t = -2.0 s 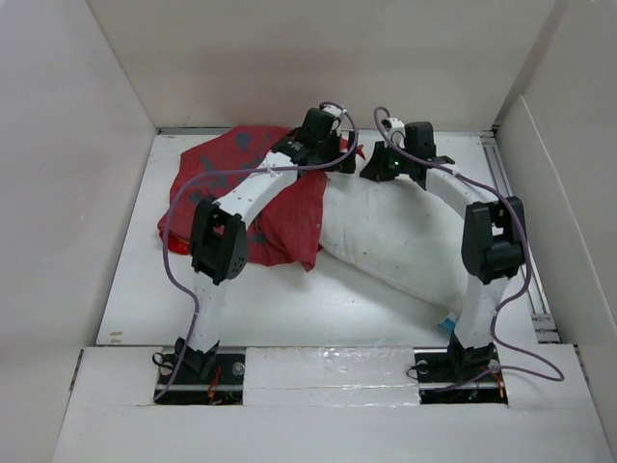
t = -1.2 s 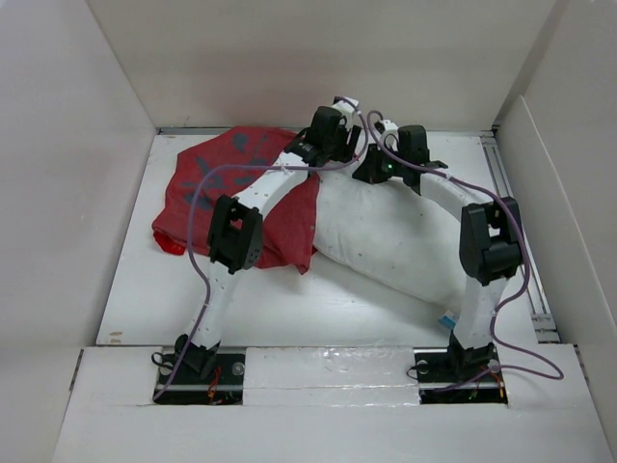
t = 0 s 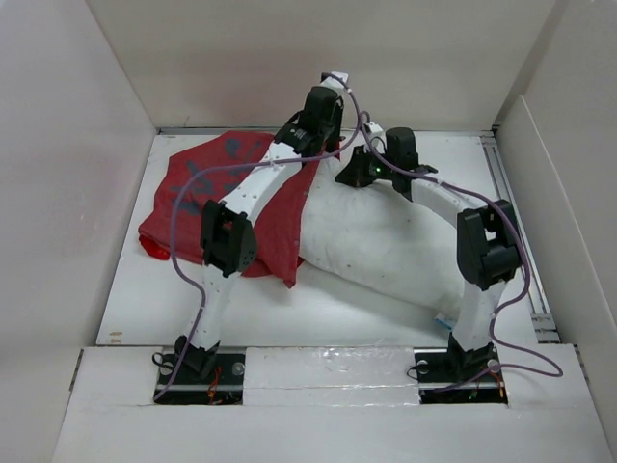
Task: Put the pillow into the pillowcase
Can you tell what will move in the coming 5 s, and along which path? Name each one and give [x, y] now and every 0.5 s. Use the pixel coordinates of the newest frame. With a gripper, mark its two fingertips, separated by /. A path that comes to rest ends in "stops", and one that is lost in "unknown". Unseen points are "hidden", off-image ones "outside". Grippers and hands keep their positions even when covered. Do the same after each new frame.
white pillow: [362, 227] [381, 214] [384, 212] [390, 232] [394, 242] [395, 243] [395, 243] [392, 240] [389, 233] [384, 220] [380, 219]
red patterned pillowcase: [230, 203] [256, 193] [273, 182] [272, 189] [272, 192] [274, 191] [275, 191] [274, 189] [269, 185] [274, 179] [281, 182]
robot's left gripper: [336, 126]/[337, 126] [359, 107]/[361, 107] [379, 132]/[381, 132] [385, 157]/[387, 157] [357, 141]/[393, 139] [321, 185]/[354, 190] [333, 190]/[349, 193] [339, 181]/[343, 181] [353, 160]/[355, 161] [388, 161]/[390, 161] [375, 208]/[377, 208]
robot's right gripper: [335, 179]/[336, 179] [355, 145]/[355, 145] [353, 143]/[354, 143] [362, 169]/[372, 172] [379, 158]/[408, 165] [356, 208]/[389, 209] [356, 211]/[386, 211] [364, 210]/[364, 210] [367, 194]/[367, 194] [392, 157]/[392, 157] [358, 189]/[358, 189]

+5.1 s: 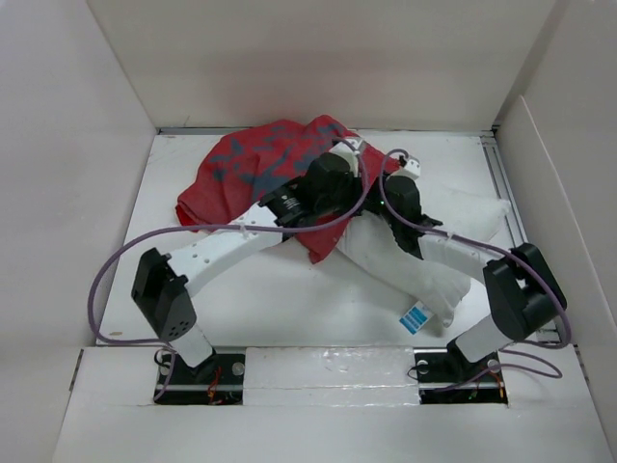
white pillow: [379, 219] [379, 220] [379, 220] [377, 222] [375, 224] [360, 218] [323, 200] [345, 200] [327, 207] [332, 208] [322, 212]
red patterned pillowcase: [283, 183] [284, 183] [284, 183] [283, 182] [281, 180] [267, 179] [233, 179] [252, 194] [240, 192] stops
robot's left gripper: [365, 201]/[367, 201] [303, 198]/[332, 198] [317, 227]/[349, 231] [329, 236]/[344, 238] [319, 206]/[321, 206] [315, 195]/[317, 195] [314, 199]/[316, 199] [348, 212]/[350, 212] [336, 214]/[337, 214] [307, 177]/[346, 177] [317, 180]/[349, 180]
robot's right gripper: [360, 188]/[360, 188] [363, 177]/[388, 186] [372, 204]/[402, 211] [367, 208]/[398, 213] [348, 223]/[380, 220] [332, 221]/[363, 216] [326, 191]/[326, 191] [348, 173]/[348, 173] [319, 204]/[320, 204] [359, 194]/[385, 205] [380, 186]/[409, 195]

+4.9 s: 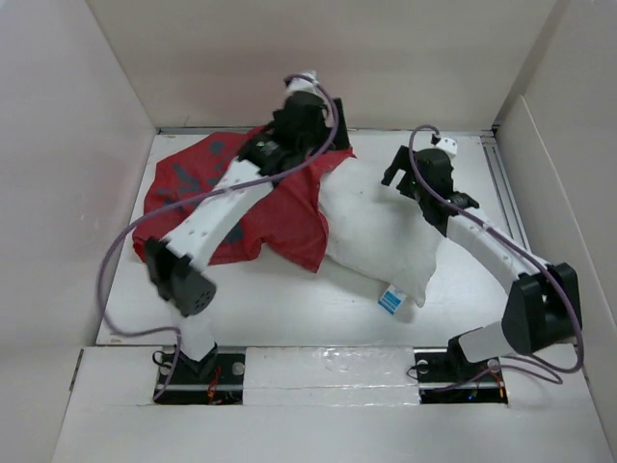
white pillow: [333, 208] [291, 223] [272, 231] [268, 232] [267, 231] [269, 230] [277, 227] [302, 206] [302, 209] [297, 205] [306, 198]
red patterned pillowcase: [241, 200] [223, 182] [210, 179] [213, 179] [214, 179] [215, 178] [227, 178] [302, 154] [344, 177] [362, 189] [372, 183]
robot's left gripper: [308, 143]/[346, 138] [341, 161]/[370, 164] [306, 195]/[341, 198] [279, 247]/[315, 243] [291, 250]/[294, 249] [293, 248]/[296, 248] [295, 245]/[297, 244] [303, 215]/[306, 214] [271, 226]/[274, 225] [260, 203]/[262, 202] [272, 202]/[274, 201]
robot's right gripper: [387, 174]/[416, 185] [335, 222]/[361, 223] [324, 236]/[345, 231] [328, 205]/[348, 206] [314, 199]/[330, 198] [299, 176]/[321, 170] [320, 189]/[320, 189] [349, 201]/[350, 201] [296, 273]/[297, 272] [295, 266]/[296, 265] [300, 252]/[325, 238]

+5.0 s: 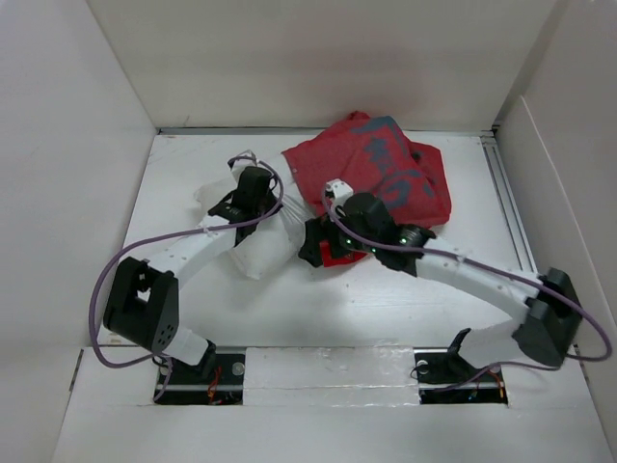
white pillow: [306, 198] [306, 203] [306, 203] [306, 202] [312, 175] [313, 183] [313, 202] [310, 197] [307, 193] [306, 193] [312, 192]
red patterned pillowcase: [372, 183] [371, 187] [373, 187] [375, 186] [365, 166] [356, 167] [350, 176] [355, 176] [359, 176] [361, 176] [369, 176]
robot's left gripper: [272, 202]/[274, 201] [273, 208]/[275, 207] [275, 208]/[278, 207] [279, 204]/[281, 204] [290, 142]/[292, 141] [291, 200]/[293, 199] [293, 192]/[294, 192] [287, 191]/[288, 190] [217, 183]/[247, 160] [240, 184]/[260, 166] [295, 165]/[299, 163]
robot's right gripper: [300, 252]/[326, 238] [309, 211]/[340, 201] [320, 204]/[322, 203] [311, 191]/[311, 191] [273, 130]/[274, 130] [279, 210]/[279, 210] [277, 201]/[277, 201] [287, 213]/[287, 213] [300, 238]/[312, 236] [299, 238]/[317, 231] [300, 239]/[319, 232]

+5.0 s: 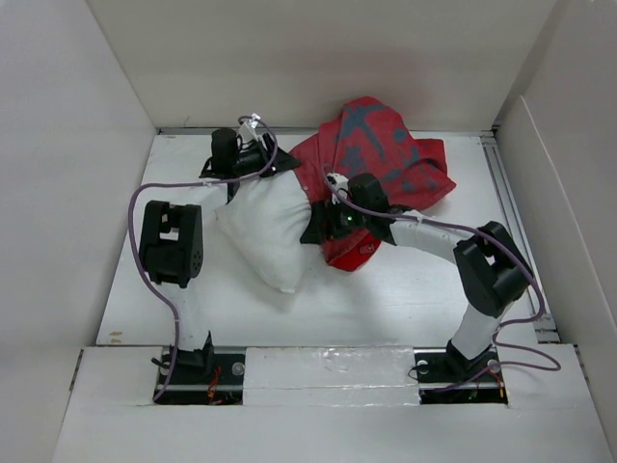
white pillow: [312, 192] [313, 186] [313, 186] [311, 186] [312, 186] [316, 186] [325, 185] [336, 186] [337, 186] [337, 186] [310, 178]
red patterned pillowcase: [369, 176] [366, 167] [365, 165] [364, 165] [364, 165] [368, 164] [380, 168] [395, 179] [398, 177] [397, 175] [362, 170]
robot's left gripper: [296, 166]/[301, 163] [260, 158]/[283, 148] [250, 195]/[271, 184] [233, 166]/[258, 153] [252, 188]/[264, 172] [268, 185]/[267, 169] [282, 149]/[283, 148] [304, 151]/[306, 151] [303, 157]/[305, 157] [304, 156]/[306, 155] [292, 137]/[294, 137]
robot's right gripper: [301, 238]/[320, 232] [309, 224]/[329, 220] [310, 219]/[330, 216] [305, 223]/[324, 217] [306, 223]/[325, 217] [305, 225]/[324, 220] [306, 232]/[331, 220] [322, 119]/[358, 110] [329, 146]/[345, 139] [325, 135]/[325, 135] [268, 152]/[268, 152]

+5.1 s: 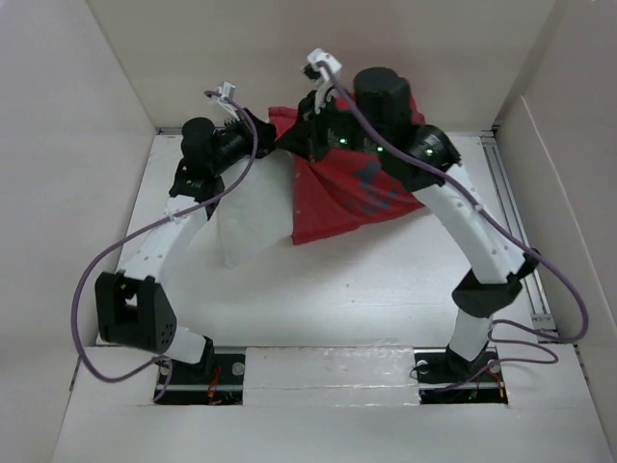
white pillow: [306, 176] [320, 186] [320, 201] [321, 197] [321, 194] [320, 194] [320, 195] [322, 195] [322, 189] [320, 181] [319, 178]
red patterned pillowcase: [357, 169] [367, 175] [365, 178] [366, 173] [365, 170] [361, 171] [358, 171] [359, 168] [362, 160] [365, 155] [365, 155]
robot's left gripper: [287, 130]/[289, 130] [283, 167]/[285, 166] [279, 156]/[280, 156] [274, 171]/[276, 170] [242, 174]/[266, 155] [191, 205]/[214, 180] [224, 258]/[248, 234] [253, 257]/[271, 242] [267, 231]/[269, 230] [259, 209]/[260, 208] [259, 211]/[260, 210]
robot's right gripper: [274, 143]/[274, 143] [268, 149]/[268, 149] [232, 177]/[232, 177] [255, 199]/[255, 199] [252, 176]/[264, 170] [277, 190]/[297, 183] [289, 192]/[316, 183] [318, 232]/[345, 224] [319, 259]/[349, 249] [337, 248]/[366, 243] [335, 233]/[359, 229]

